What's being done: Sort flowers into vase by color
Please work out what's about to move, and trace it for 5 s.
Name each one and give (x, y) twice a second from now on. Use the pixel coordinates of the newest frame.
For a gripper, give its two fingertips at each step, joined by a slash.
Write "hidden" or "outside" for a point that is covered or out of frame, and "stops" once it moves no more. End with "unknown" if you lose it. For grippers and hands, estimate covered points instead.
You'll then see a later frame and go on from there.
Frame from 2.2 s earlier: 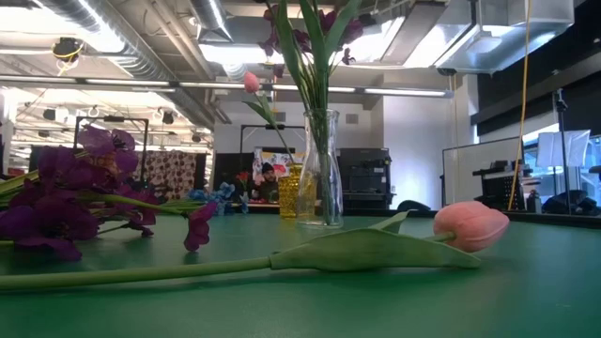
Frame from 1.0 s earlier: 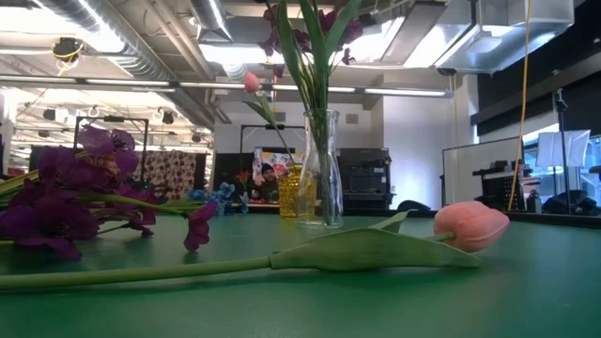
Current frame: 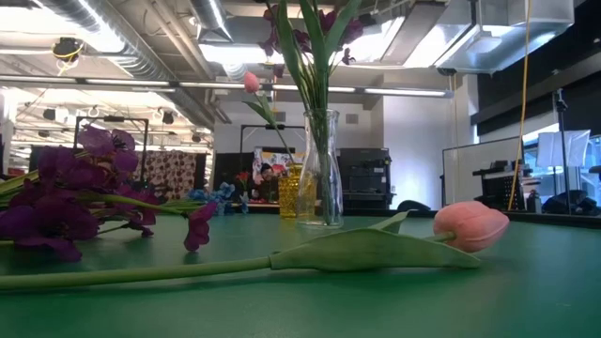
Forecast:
blue flower bunch: hidden hidden hidden hidden hidden (352, 21) (345, 30) (337, 41) (327, 47) (312, 49) (298, 53)
robot's left gripper: outside outside outside outside (202, 8)/outside (206, 37)/(209, 25) (216, 51)/(220, 39) (217, 66)/(220, 54) (215, 75)/(218, 63) stops
robot's right gripper: outside outside outside outside outside (352, 31)/(352, 31) (342, 65)/(342, 65) (325, 83)/(325, 83) (310, 94)/(310, 94) (306, 91)/(306, 91) (292, 100)/(292, 100)

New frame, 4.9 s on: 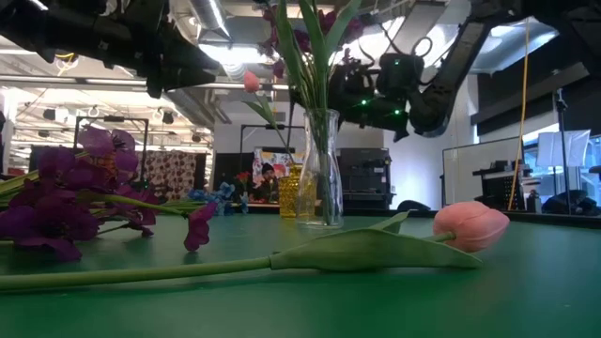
blue flower bunch: (299, 53) (297, 56) (297, 58) (291, 73) (284, 93) (276, 112) stops
robot's left gripper: (215, 77)/(218, 64) (213, 84)/(215, 71) (213, 84)/(215, 72) (213, 85)/(215, 72) (212, 87)/(215, 75) (212, 88)/(215, 75) (211, 92)/(214, 79) (211, 92)/(214, 79) (201, 115)/(208, 105) (183, 146)/(193, 137) (157, 170)/(171, 163)
robot's right gripper: (293, 95)/(293, 95) (293, 105)/(293, 105) (294, 105)/(294, 105) (296, 111)/(296, 111) (296, 131)/(296, 131) (297, 145)/(297, 145) (301, 149)/(303, 155) (316, 152)/(320, 157) (332, 140)/(336, 146) (365, 140)/(369, 145) (388, 95)/(390, 105)

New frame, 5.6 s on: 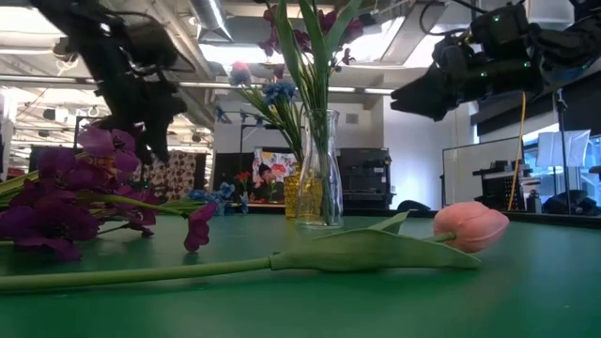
blue flower bunch: (195, 202) (195, 202) (195, 202) (194, 202) (190, 194) (195, 144) (208, 39) hidden hidden hidden hidden
robot's left gripper: (153, 163)/(167, 162) (143, 190)/(153, 192) (135, 207)/(142, 210) (132, 214)/(138, 217) (134, 215)/(135, 215) (169, 154)/(169, 154) (206, 51)/(206, 51) outside outside outside outside
robot's right gripper: (390, 96)/(390, 106) (392, 92)/(389, 103) (392, 94)/(390, 106) (392, 94)/(390, 106) (393, 95)/(390, 107) (394, 99)/(391, 110) (394, 99)/(391, 110) (393, 45)/(387, 60) outside outside outside

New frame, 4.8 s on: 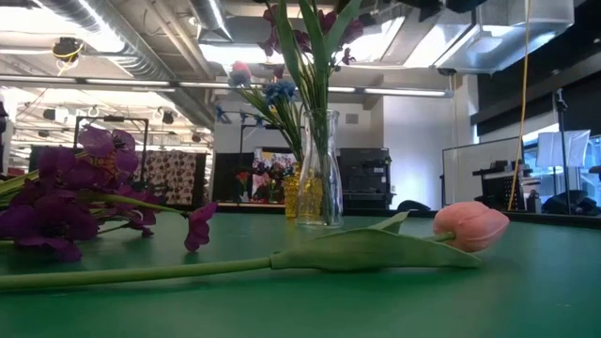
blue flower bunch: hidden hidden hidden hidden hidden hidden hidden (377, 24) (365, 41) (345, 58) (330, 78)
robot's left gripper: outside outside outside outside outside outside outside (223, 19)/(226, 7) (223, 38)/(226, 27) stops
robot's right gripper: outside outside outside outside outside outside (358, 3)/(358, 4) (359, 56)/(359, 57) (340, 86)/(340, 86) (323, 102)/(323, 102) (311, 123)/(311, 123)

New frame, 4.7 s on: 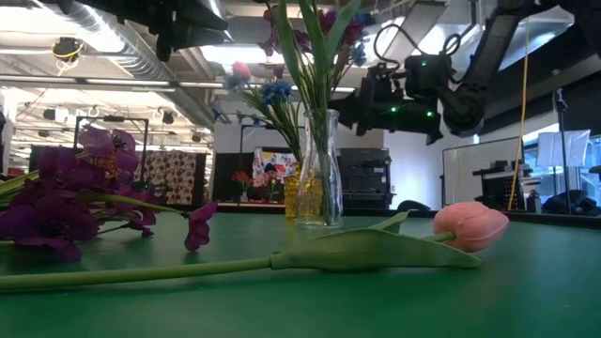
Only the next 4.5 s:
blue flower bunch: (338, 64) (326, 85) (319, 98) (312, 110) (310, 112) stops
pink tulip: (263, 110) (266, 109) (271, 110) (275, 112) stops
robot's left gripper: (223, 39)/(226, 27) (223, 40)/(226, 29) (223, 41)/(226, 29) (223, 40)/(226, 28) (222, 44)/(225, 32) (222, 40)/(225, 27) (219, 33)/(221, 20) (205, 2)/outside (210, 19)/(206, 3) (220, 66)/(210, 45)
robot's right gripper: (317, 106)/(317, 107) (310, 127)/(311, 127) (310, 140)/(311, 141) (310, 142)/(310, 144) (312, 145)/(313, 153) (320, 144)/(322, 152) (344, 133)/(346, 140) (390, 89)/(390, 98) (413, 81)/(409, 96) (409, 69)/(406, 84)

